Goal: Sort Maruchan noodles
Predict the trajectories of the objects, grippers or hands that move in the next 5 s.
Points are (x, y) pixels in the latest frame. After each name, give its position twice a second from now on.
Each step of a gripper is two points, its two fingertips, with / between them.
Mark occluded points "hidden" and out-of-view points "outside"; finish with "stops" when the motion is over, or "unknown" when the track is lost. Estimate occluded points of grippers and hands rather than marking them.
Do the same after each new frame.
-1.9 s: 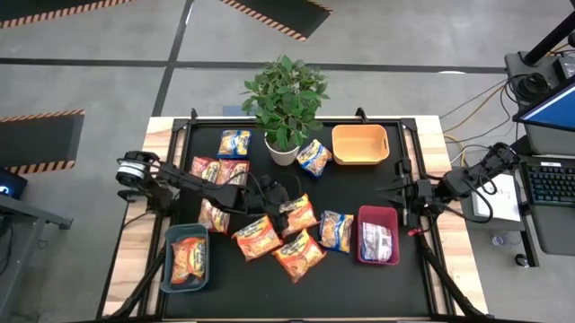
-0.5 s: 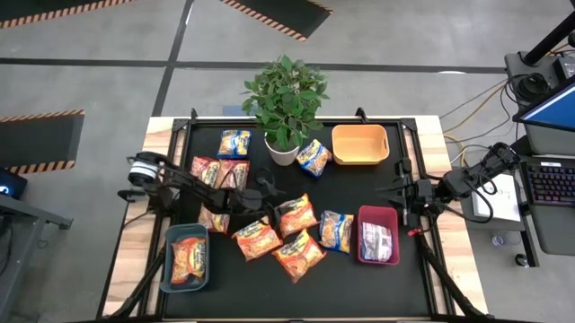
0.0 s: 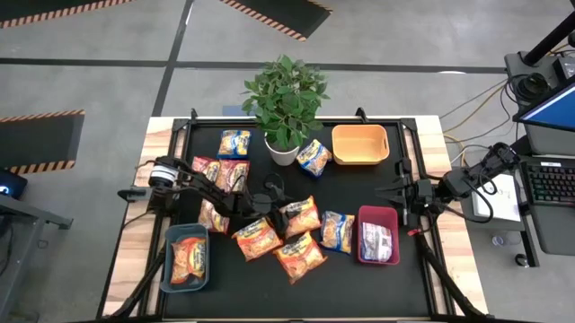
orange noodle packet: (300, 216) (300, 215) (299, 212) (276, 222) (234, 244) (205, 258) (193, 260) (190, 257) (189, 255) (188, 250) (185, 247)
left gripper: (300, 212)/(283, 237) (298, 208)/(284, 233) (298, 202)/(290, 213) (277, 213)/(272, 216) (237, 239)/(232, 242) (214, 255)/(208, 258) (206, 260)/(200, 261) (201, 260)/(196, 260) (206, 259)/(192, 252) (220, 255)/(200, 242) (222, 252)/(203, 241)

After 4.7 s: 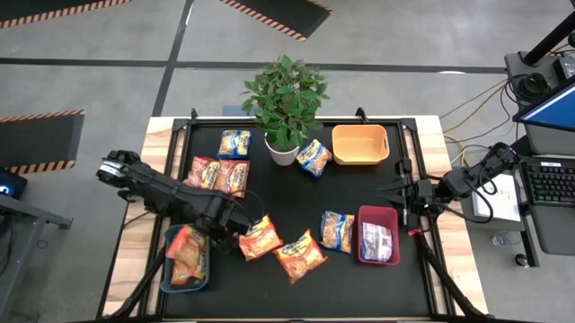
orange noodle packet: (187, 247) (184, 247) (180, 247) (177, 247) (183, 244) (189, 241) (195, 239) stops
left gripper: (230, 252)/(208, 239) (214, 252)/(197, 243) (198, 251)/(186, 247) (182, 250)/(175, 251) (185, 248)/(178, 250) (188, 246)/(181, 249) (191, 244)/(183, 248) (195, 253)/(187, 257) (192, 264)/(186, 266) (196, 268)/(190, 272) (199, 272)/(193, 275)

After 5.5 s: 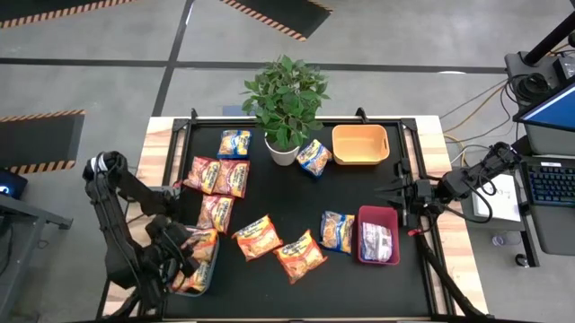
left gripper: (196, 267)/(190, 272) (206, 258)/(199, 264) (201, 264)/(194, 267) (196, 257)/(189, 259) (197, 255)/(190, 257) (200, 260)/(193, 264) (204, 266)/(197, 270) (208, 272)/(201, 276) (205, 269)/(197, 275) (233, 247)/(218, 268) (247, 222)/(230, 249)
right gripper: (375, 189)/(376, 196) (375, 189)/(376, 196) (375, 189)/(376, 196) (375, 189)/(376, 196) (375, 189)/(376, 196) (375, 189)/(376, 196) (375, 189)/(376, 196) (375, 189)/(376, 196) (375, 189)/(376, 196) (373, 188)/(375, 196) (360, 178)/(365, 194)

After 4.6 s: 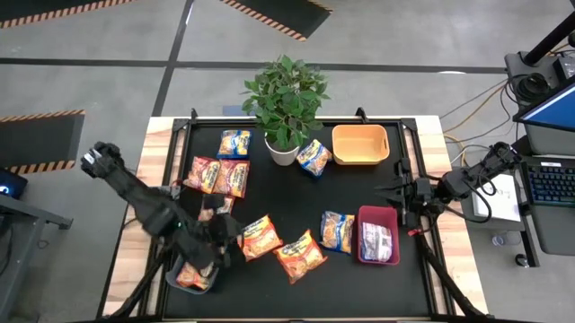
blue noodle packet: (314, 158) (314, 158) (314, 158) (314, 158) (314, 158) (313, 160) (308, 175) (305, 190) (305, 192) stops
left gripper: (241, 242)/(224, 266) (249, 217)/(231, 245) (257, 192)/(239, 225) (265, 172)/(246, 209) (264, 170)/(246, 207) (259, 161)/(245, 200) (259, 161)/(245, 200) (259, 161)/(245, 200) (260, 161)/(245, 201) (265, 178)/(241, 214) (281, 193)/(261, 223)
right gripper: (373, 188)/(375, 196) (357, 176)/(362, 193) (341, 164)/(350, 191) (323, 154)/(335, 188) (314, 156)/(319, 182) (307, 163)/(310, 179) (306, 174)/(308, 185) (305, 185)/(307, 191) (309, 183)/(311, 203) (310, 181)/(316, 214) (325, 177)/(331, 211)

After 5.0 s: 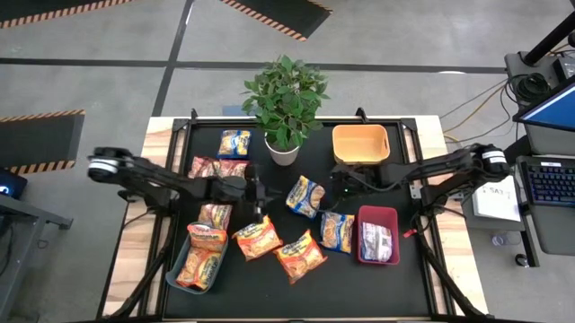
blue noodle packet: (305, 196) (305, 196) (305, 196) (305, 196) (302, 197) (301, 197) (300, 197) (299, 196) (306, 183) (314, 170) (361, 136)
left gripper: (281, 193)/(261, 223) (292, 202)/(274, 229) (294, 205)/(276, 232) (293, 208)/(276, 233) (293, 208)/(274, 233) (293, 208)/(274, 233) (292, 208)/(273, 233) (292, 207)/(273, 232) (285, 198)/(263, 227) (279, 188)/(252, 222) (278, 184)/(252, 218)
right gripper: (325, 177)/(331, 211) (324, 181)/(331, 211) (321, 182)/(327, 212) (317, 183)/(323, 212) (310, 188)/(314, 207) (307, 190)/(311, 203) (306, 191)/(309, 200) (305, 192)/(308, 197) (314, 179)/(316, 184) (323, 167)/(324, 171) (367, 140)/(371, 143)

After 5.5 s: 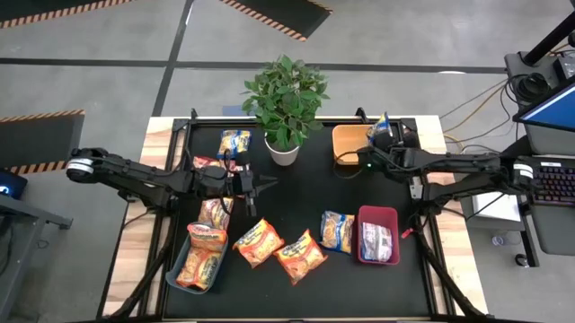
blue noodle packet: (380, 132) (381, 137) (379, 142) (375, 144) (370, 146) stops
red noodle packet: (232, 178) (232, 178) (232, 178) (232, 178) (232, 178) (232, 178) (232, 178) (232, 178) (232, 178) (233, 177) (266, 188)
left gripper: (279, 181)/(253, 216) (279, 181)/(253, 216) (279, 181)/(253, 216) (278, 181)/(253, 216) (278, 181)/(253, 216) (277, 181)/(254, 216) (265, 172)/(257, 203) (251, 187)/(249, 205) (249, 179)/(247, 201) (245, 184)/(244, 194) (268, 191)/(267, 197)
right gripper: (377, 136)/(383, 137) (376, 142)/(382, 143) (375, 144)/(381, 146) (369, 145)/(371, 159) (363, 146)/(361, 171) (359, 156)/(368, 192) (361, 157)/(376, 197) stops

